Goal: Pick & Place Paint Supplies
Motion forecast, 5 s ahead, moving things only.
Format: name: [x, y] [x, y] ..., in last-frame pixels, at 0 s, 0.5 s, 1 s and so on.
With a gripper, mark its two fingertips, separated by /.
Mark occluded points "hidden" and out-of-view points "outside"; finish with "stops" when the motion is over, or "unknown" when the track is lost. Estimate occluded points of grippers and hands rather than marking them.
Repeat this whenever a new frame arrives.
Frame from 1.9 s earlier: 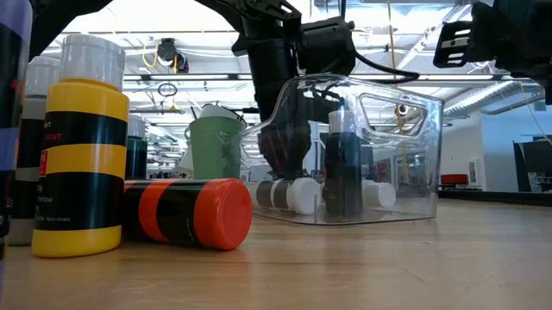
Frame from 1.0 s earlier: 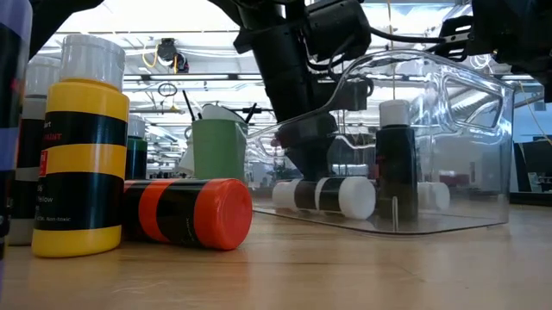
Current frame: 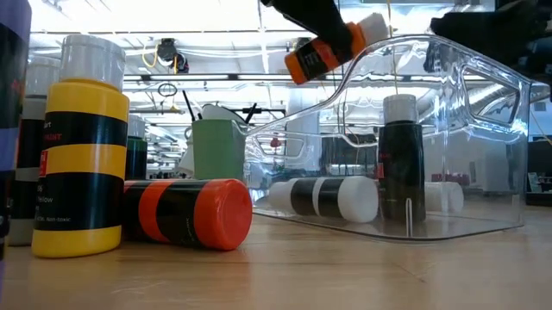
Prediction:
orange paint bottle: [336, 49] [309, 3] [315, 9] [320, 14] [323, 21] [327, 25] [332, 28] [359, 20] [419, 30] [433, 54] [434, 80]
left gripper: [345, 61]/[347, 46] [319, 0]/[310, 0] [327, 7]/[318, 1] [333, 13]/[324, 4] [335, 20]/[327, 9] [340, 24]/[331, 13] [344, 27]/[334, 17] [328, 37]/[329, 13] [315, 39]/[312, 9] [310, 47]/[308, 20] [307, 58]/[308, 35]
right gripper: [426, 70]/[432, 25] [424, 71]/[414, 30] [384, 47]/[373, 13] [352, 28]/[339, 0] [352, 25]/[337, 0] [354, 13]/[339, 0] [356, 2]/[340, 0] [374, 0]/[353, 0] [428, 0]/[402, 0] [436, 17]/[409, 18] [430, 39]/[403, 40]

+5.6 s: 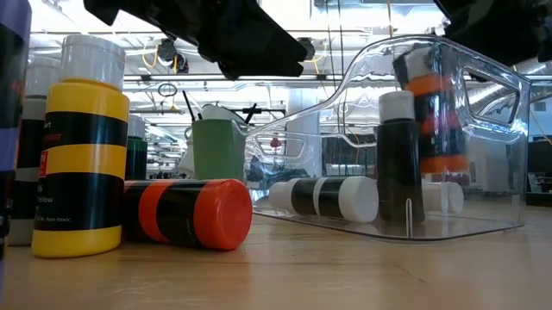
orange paint bottle: [435, 111] [445, 124] [457, 126] [455, 125] [453, 125] [452, 140] [451, 156] [452, 160] stops
gray paint bottle: [415, 195] [413, 195] [408, 195] [407, 195] stops
left gripper: [303, 71]/[307, 53] [304, 69]/[309, 51] [304, 69]/[309, 51] [304, 69]/[309, 51] [304, 69]/[309, 51] [304, 69]/[309, 51] [309, 73]/[314, 55] [322, 84]/[327, 65] [313, 110]/[325, 100] [305, 137]/[323, 134] [301, 160]/[323, 162]
right gripper: [423, 65]/[396, 66] [438, 81]/[412, 89] [445, 84]/[416, 93] [442, 81]/[413, 89] [440, 79]/[412, 87] [445, 77]/[411, 87] [441, 70]/[410, 67] [417, 57]/[408, 14] [426, 59]/[424, 18] [435, 61]/[439, 22] [443, 63]/[452, 26]

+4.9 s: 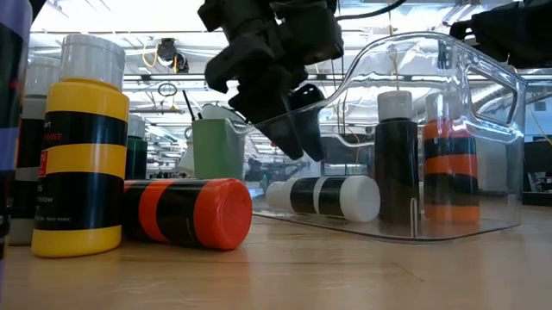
clear plastic bin: [393, 148] [384, 147] [373, 146] [363, 146] [354, 146] [348, 146] stops
orange paint bottle: [449, 160] [444, 159] [434, 159] [422, 159] [416, 158] [412, 159] stops
dark blue paint bottle: [397, 160] [390, 159] [375, 160] [358, 160] [348, 160] [345, 160] stops
white paint bottle: [323, 197] [313, 197] [303, 197] [294, 197] [283, 197] stops
gray paint bottle: [404, 195] hidden hidden hidden [352, 193] [334, 157] [321, 93] [340, 24] hidden hidden hidden
left gripper: [298, 158]/[321, 161] [311, 168]/[332, 165] [315, 181]/[335, 176] [317, 195]/[337, 190] [322, 205]/[336, 199] [320, 171]/[329, 164] [312, 103]/[320, 94] [316, 45]/[317, 30] [323, 10]/[329, 0] [327, 15]/[332, 2] [331, 20]/[335, 4]
right gripper: [442, 63]/[452, 26] [443, 63]/[453, 25] [444, 63]/[453, 24] [445, 62]/[453, 23] [445, 62]/[454, 22] [445, 62]/[454, 22] [445, 66]/[452, 27] [441, 59]/[453, 20] [439, 39]/[430, 7] [409, 25]/[400, 4] [379, 11]/[369, 2]

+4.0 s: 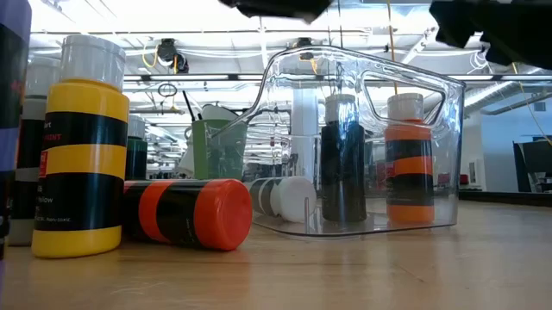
dark blue paint bottle: [342, 160] [342, 160] [342, 160] [342, 160] [342, 160] [342, 160] [342, 160] [342, 160] [348, 160] [354, 160] [359, 160]
white paint bottle: [279, 197] [280, 197] [281, 197] [281, 197] [281, 197] [281, 197] [281, 197] [281, 197] [287, 197] [293, 197] [294, 197]
gray paint bottle: hidden hidden hidden [324, 7] [343, 17] [349, 54] [315, 114] [301, 145] [312, 136] [322, 130] [327, 136]
left gripper: [323, 10]/[329, 0] [327, 15]/[332, 2] [331, 20]/[335, 4] [333, 27]/[334, 10] [304, 28]/[305, 16] [255, 13]/[260, 9] [243, 0]/[249, 0] [241, 0]/[248, 0] stops
right gripper: [439, 39]/[430, 7] [409, 25]/[400, 4] [379, 11]/[369, 2] [357, 2]/[344, 0] [361, 0]/[341, 0] [357, 26]/[333, 28] [319, 76]/[295, 82] [303, 96]/[279, 102] [308, 85]/[284, 94] [316, 78]/[289, 88] [330, 84]/[299, 91]

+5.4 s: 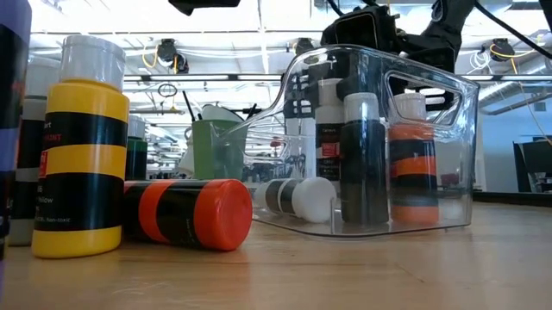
gray paint bottle: [330, 140] [330, 149] [329, 157] stops
left gripper: [238, 5]/[243, 0] [238, 5]/[243, 0] [238, 5]/[243, 0] [254, 45]/[265, 43] [271, 84]/[288, 87] [277, 117]/[299, 122] [269, 141]/[296, 144] [262, 163]/[292, 166] [258, 180]/[292, 183] [257, 185]/[291, 187] [257, 189]/[288, 190]
right gripper: [342, 90]/[306, 94] [350, 48]/[321, 57] [358, 6]/[336, 21] [387, 29]/[372, 28] [416, 52]/[408, 35] [434, 66]/[430, 39] stops

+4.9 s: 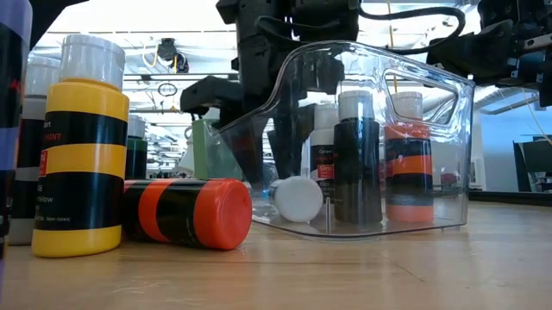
orange paint bottle: [409, 160] [403, 160] [398, 160] [398, 160] [398, 160] [398, 160] [396, 160] [393, 171] [390, 184] [386, 197] [387, 200]
dark blue paint bottle: [357, 159] [349, 159] [343, 159] [343, 159] [343, 159] [343, 159] [342, 159] [332, 158] [320, 157] [308, 155] [303, 155]
white paint bottle: [293, 198] [285, 198] [280, 198] [283, 198] [281, 198] [281, 198] [281, 198] [280, 198] [278, 198] stops
left gripper: [257, 189]/[290, 189] [258, 192]/[283, 194] [256, 193]/[276, 195] [251, 179]/[273, 181] [256, 170]/[284, 166] [253, 171]/[284, 167] [247, 180]/[292, 175] [249, 182]/[297, 176] [254, 181]/[300, 175] [258, 180]/[303, 175] [257, 184]/[299, 180]
right gripper: [431, 66]/[430, 40] [431, 68]/[430, 41] [430, 69]/[430, 42] [430, 69]/[430, 42] [430, 69]/[430, 43] [428, 70]/[430, 50] [427, 73]/[429, 54] [426, 76]/[429, 54] [425, 79]/[429, 53] stops

